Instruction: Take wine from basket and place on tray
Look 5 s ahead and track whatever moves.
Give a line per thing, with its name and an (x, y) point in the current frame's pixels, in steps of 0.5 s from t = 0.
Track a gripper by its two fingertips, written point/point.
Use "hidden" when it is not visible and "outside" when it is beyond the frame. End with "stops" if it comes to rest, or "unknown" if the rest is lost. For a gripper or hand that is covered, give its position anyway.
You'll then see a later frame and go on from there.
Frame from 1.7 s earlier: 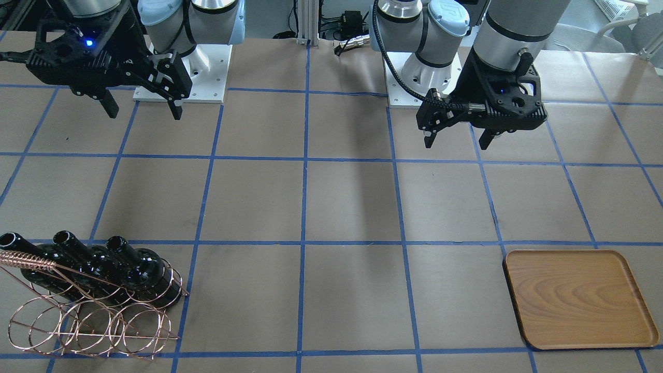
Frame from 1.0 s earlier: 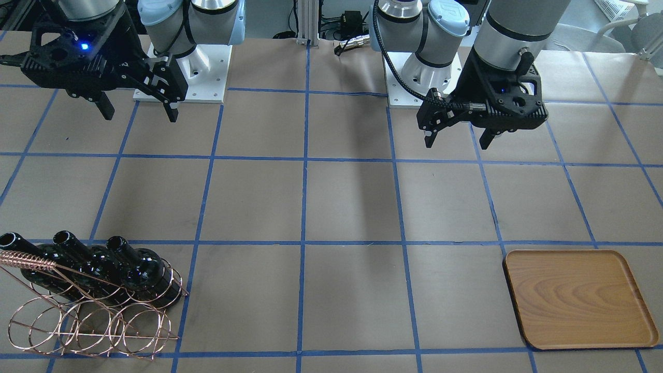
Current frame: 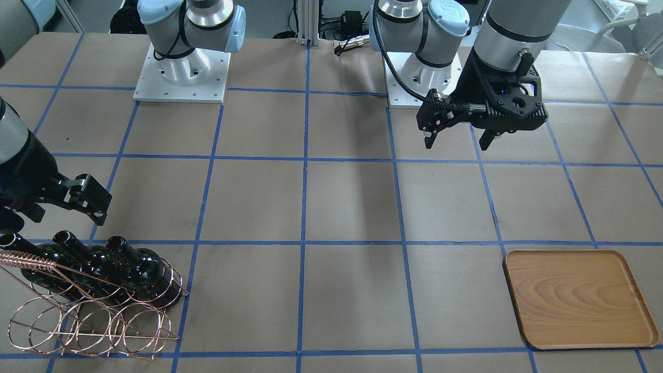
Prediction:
dark wine bottle: (91, 267) (91, 267) (91, 267) (91, 267) (91, 267) (85, 262) (100, 233) (125, 193) (158, 160) (232, 154) (290, 150)
robot's right gripper: (101, 213)/(41, 209) (96, 233)/(38, 232) (100, 242)/(46, 241) (90, 243)/(56, 242) (83, 241)/(64, 241) (69, 236)/(48, 236) (52, 201)/(28, 201) (68, 147)/(45, 145) (144, 122)/(125, 119) (228, 124)/(212, 119) (291, 120)/(276, 116)

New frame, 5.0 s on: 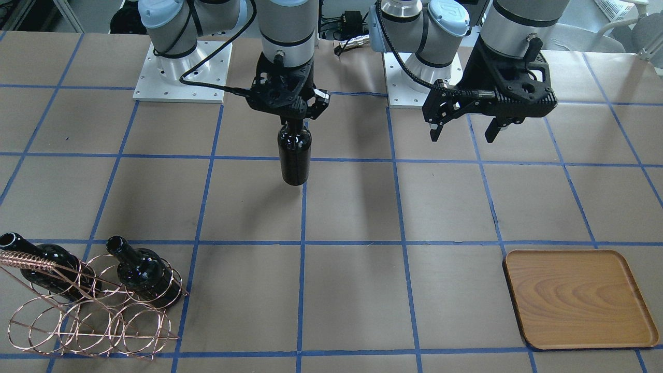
dark wine bottle: (294, 149) (314, 146) (334, 143) (344, 143) (350, 145) stops
robot's left gripper: (488, 134)/(437, 136) (492, 133)/(440, 133) (496, 133)/(444, 132) (497, 130)/(445, 129) (502, 131)/(450, 129) (510, 131)/(457, 128) (513, 128)/(460, 124) (518, 123)/(465, 120) (520, 120)/(467, 118) (486, 112)/(435, 110) (420, 98)/(373, 96)
robot's right gripper: (294, 119)/(279, 115) (326, 114)/(312, 110) (339, 111)/(325, 108) (347, 110)/(333, 106) (352, 115)/(339, 111) (354, 117)/(340, 114) (357, 118)/(336, 113) (367, 114)/(328, 105) (339, 118)/(295, 110) (253, 114)/(202, 109) (196, 99)/(141, 94)

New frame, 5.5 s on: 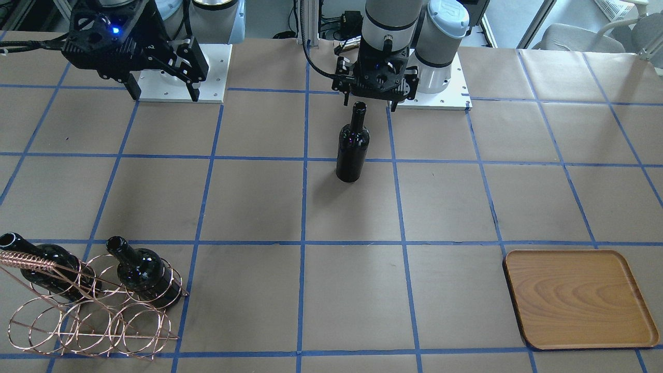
dark wine bottle: (352, 146) (352, 146) (352, 146) (353, 145) (353, 145) (365, 150) (414, 173) (463, 196) (528, 227) (593, 258) (610, 274)
robot's left gripper: (397, 98)/(355, 95) (393, 107)/(353, 104) (384, 110)/(350, 106) (382, 109)/(352, 106) (377, 105)/(357, 103) (376, 102)/(362, 100) (404, 111)/(388, 110) (493, 152)/(475, 150) (596, 189)/(576, 187) (655, 218)/(636, 216) outside/(652, 231)
robot's right gripper: (194, 96)/(138, 92) (186, 96)/(129, 92) (183, 100)/(125, 95) stops

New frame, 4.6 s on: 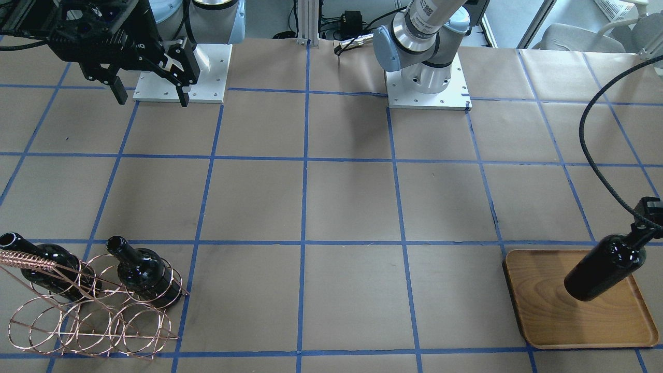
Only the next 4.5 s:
dark wine bottle: (608, 265) (610, 276) (613, 287) (615, 298) stops
robot's left gripper: (662, 222)/(642, 220) outside/(651, 234) outside/(648, 238) outside/(646, 241) outside/(641, 225) outside/(606, 187) (577, 161)/(519, 165) (505, 138)/(449, 136) (489, 124)/(434, 121) (494, 117)/(440, 117)

